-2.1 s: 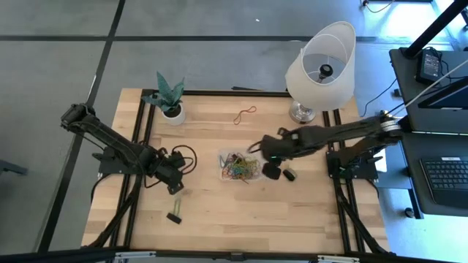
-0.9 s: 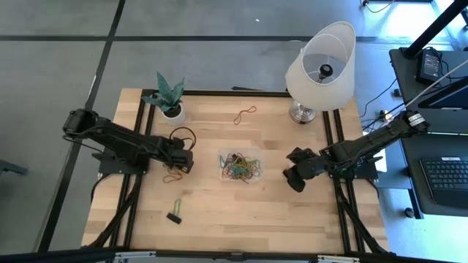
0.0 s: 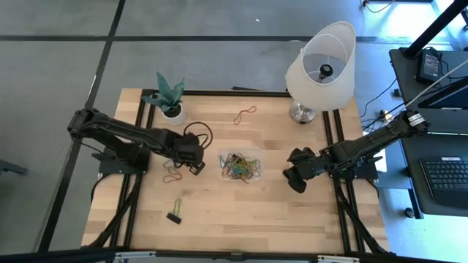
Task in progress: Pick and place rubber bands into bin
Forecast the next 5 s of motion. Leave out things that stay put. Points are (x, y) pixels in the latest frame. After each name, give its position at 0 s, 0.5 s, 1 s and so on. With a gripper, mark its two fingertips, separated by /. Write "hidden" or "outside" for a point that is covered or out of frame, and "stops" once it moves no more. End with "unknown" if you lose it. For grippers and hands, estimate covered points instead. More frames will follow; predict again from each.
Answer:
robot's left gripper: (193, 158)/(193, 158) (207, 148)/(208, 148) (232, 152)/(232, 152) (234, 170)/(234, 170) (234, 168)/(236, 173) (230, 160)/(233, 165) (218, 166)/(218, 166) (199, 174)/(199, 174) (191, 174)/(191, 174) (190, 176)/(190, 176) (187, 178)/(187, 178)

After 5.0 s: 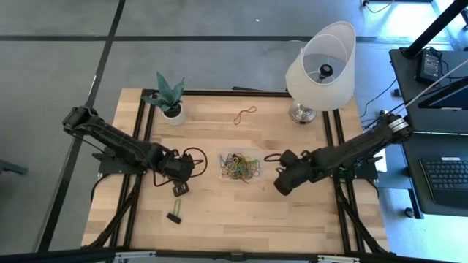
robot's left gripper: (187, 178)/(187, 178) (186, 179)/(186, 179) (183, 182)/(183, 182) (181, 184)/(181, 184) (182, 182)/(182, 182) (185, 187)/(185, 188) (180, 189)/(180, 189) (177, 199)/(181, 201) (176, 204)/(178, 205) (175, 195)/(175, 195) (204, 155)/(204, 156)
robot's right gripper: (285, 174)/(285, 174) (252, 160)/(252, 160) (249, 169)/(249, 169) (248, 171)/(249, 168) (245, 166)/(247, 161) (279, 159)/(280, 158) (289, 163)/(289, 163) stops

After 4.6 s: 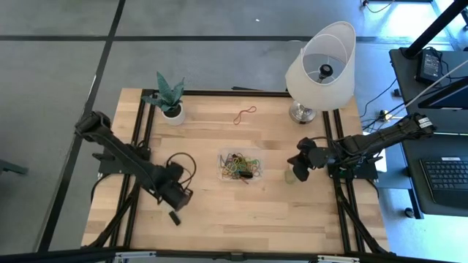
robot's left gripper: (176, 189)/(176, 189) (215, 148)/(215, 148) (244, 160)/(244, 160) (243, 162)/(243, 166) (235, 156)/(236, 161) (211, 153)/(211, 154) (192, 152)/(192, 152) (188, 151)/(188, 151) stops
robot's right gripper: (287, 162)/(288, 162) (287, 162)/(288, 161) (287, 162)/(288, 161) (287, 162)/(288, 161) (287, 162)/(288, 161) (266, 146)/(267, 146) (239, 117)/(239, 117) (229, 118)/(231, 117) (229, 127)/(236, 123) (237, 125)/(240, 121) (240, 124)/(240, 124)

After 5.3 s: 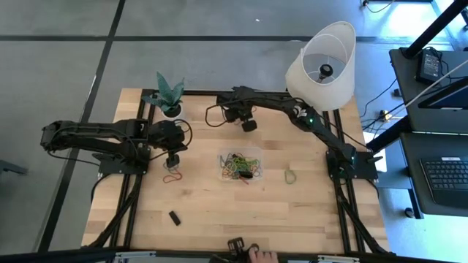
robot's left gripper: (187, 149)/(187, 149) (187, 148)/(187, 149) (187, 146)/(187, 146) (187, 145)/(187, 145) (187, 140)/(187, 140) stops
robot's right gripper: (246, 116)/(246, 115) (242, 125)/(243, 119) (234, 121)/(236, 118) (228, 125)/(228, 125) (242, 126)/(242, 126) (248, 123)/(249, 122) (245, 120)/(251, 115) (235, 119)/(243, 111) (232, 125)/(237, 121) (231, 117)/(231, 117) (234, 119)/(234, 119)

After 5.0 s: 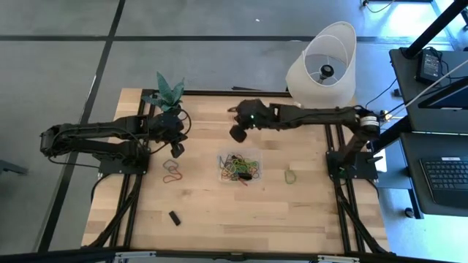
robot's left gripper: (187, 138)/(188, 138) (188, 138)/(188, 139) (188, 139)/(188, 139) (188, 138)/(188, 139) (187, 139)/(187, 139) (186, 156)/(186, 156) (171, 162)/(173, 163) (169, 158)/(173, 163) (170, 164)/(170, 164) (184, 151)/(184, 151) (169, 152)/(171, 154)
robot's right gripper: (234, 119)/(234, 119) (241, 150)/(241, 150) (241, 164)/(241, 163) (241, 169)/(243, 163) (258, 163)/(260, 159) (286, 166)/(286, 166) stops

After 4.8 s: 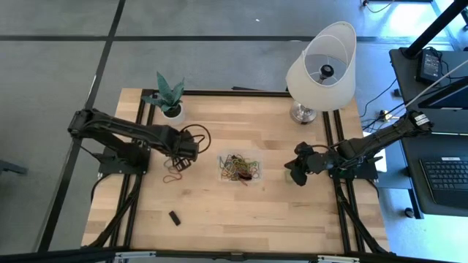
gray rubber band: (170, 166) hidden hidden hidden hidden hidden hidden hidden hidden hidden (234, 167)
robot's left gripper: (178, 149)/(178, 150) (162, 160)/(165, 163) (167, 158)/(170, 161) (166, 163)/(168, 165) (172, 161)/(172, 161) (187, 151)/(187, 152) (225, 142)/(225, 142) (225, 164)/(225, 164) (227, 164)/(228, 167) (221, 155)/(222, 159) (210, 161)/(210, 162)

